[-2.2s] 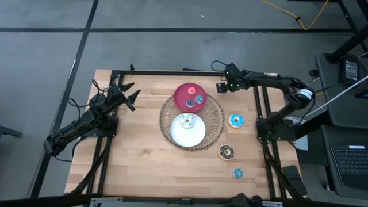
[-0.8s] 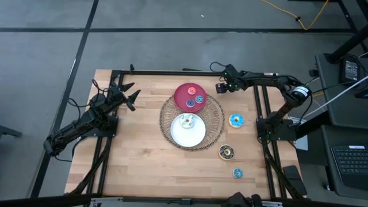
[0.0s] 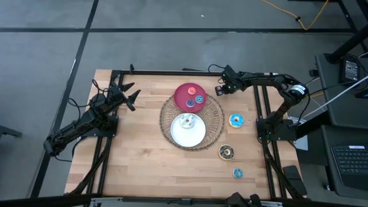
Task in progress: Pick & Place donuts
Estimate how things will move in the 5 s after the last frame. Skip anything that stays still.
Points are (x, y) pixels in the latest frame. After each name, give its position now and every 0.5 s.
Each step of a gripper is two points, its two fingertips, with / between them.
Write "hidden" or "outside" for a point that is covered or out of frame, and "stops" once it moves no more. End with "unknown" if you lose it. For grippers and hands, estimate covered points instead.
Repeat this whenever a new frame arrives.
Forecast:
robot's right gripper: (225, 91)/(226, 91) (220, 87)/(220, 87) (199, 76)/(199, 76) (186, 85)/(187, 85) (184, 93)/(185, 93) (184, 94)/(184, 94) (185, 94)/(185, 91) (185, 94)/(186, 85) (184, 92)/(186, 83) (181, 90)/(183, 80) (185, 93)/(188, 84)

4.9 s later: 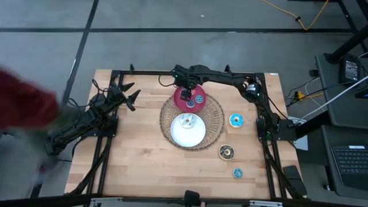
robot's left gripper: (135, 83)/(140, 90) (135, 83)/(140, 89) (135, 83)/(140, 90) (135, 83)/(136, 85) (138, 84)/(141, 85) (149, 84)/(151, 81) (162, 84)/(165, 81) (173, 83)/(176, 80) (173, 83)/(176, 81) (174, 83)/(175, 82) (172, 87)/(172, 87)
robot's right gripper: (185, 93)/(188, 84) (185, 95)/(188, 86) (186, 95)/(189, 86) (186, 95)/(189, 86) (185, 97)/(188, 89) (177, 86)/(180, 77) (176, 84)/(179, 75) (176, 84)/(180, 75) (176, 84)/(180, 75) (178, 83)/(181, 74) (182, 84)/(186, 75)

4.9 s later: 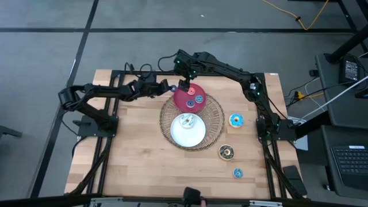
small dark blue donut: (173, 89) (178, 90) (179, 92) (180, 94) stops
robot's left gripper: (172, 87)/(172, 87) (177, 89)/(177, 89) (180, 91)/(180, 91) (180, 94)/(180, 94) (181, 91)/(181, 91) (181, 92)/(181, 92) (184, 92)/(184, 92) (181, 93)/(184, 92) (180, 92)/(186, 90) (180, 88)/(186, 86) (174, 81)/(180, 81)
robot's right gripper: (182, 84)/(185, 75) (187, 81)/(192, 72) (189, 79)/(193, 70) (188, 78)/(193, 70) (188, 78)/(193, 70) (187, 78)/(192, 69) (187, 78)/(192, 69) (187, 78)/(192, 69) (187, 77)/(192, 69) (187, 77)/(192, 69) (187, 74)/(192, 65)

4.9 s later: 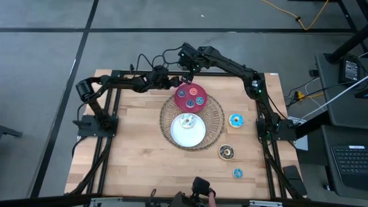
robot's left gripper: (177, 83)/(183, 82) (165, 77)/(170, 78) (150, 78)/(154, 82) (140, 81)/(145, 84) (136, 80)/(141, 84) (138, 84)/(142, 89) (139, 88)/(144, 93) stops
robot's right gripper: (186, 76)/(191, 67) (189, 67)/(195, 59) (189, 70)/(195, 62) (195, 69)/(202, 61) (217, 67)/(226, 59) (238, 94)/(247, 89) (242, 112)/(252, 109) (241, 117)/(250, 115) (240, 116)/(249, 115) (240, 114)/(250, 113) (237, 117)/(247, 115)

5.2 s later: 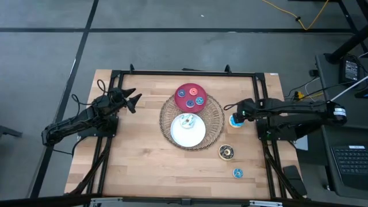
large light blue donut: (236, 120) (236, 120) (237, 120) (236, 117) (228, 108) (211, 109) (196, 114) (184, 124) (180, 132) stops
robot's right gripper: (238, 118)/(247, 116) (237, 119)/(246, 118) (240, 120)/(243, 120) (240, 116)/(240, 116) (231, 107)/(232, 107) (211, 104)/(212, 103) (199, 112)/(199, 111) (186, 121)/(186, 121) (182, 131)/(182, 130) (180, 131)/(180, 130) (181, 132)/(180, 127)

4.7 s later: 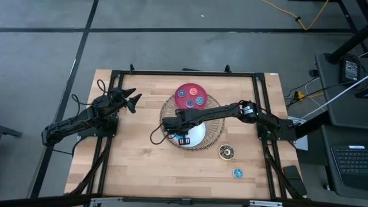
robot's right gripper: (180, 131)/(180, 128) (181, 133)/(180, 126) (184, 124)/(184, 115) (191, 119)/(196, 112) (198, 126)/(205, 120) (214, 140)/(222, 136) (226, 151)/(234, 147) (226, 151)/(234, 148) (228, 151)/(232, 149) (228, 152)/(229, 152) (216, 151)/(217, 150)

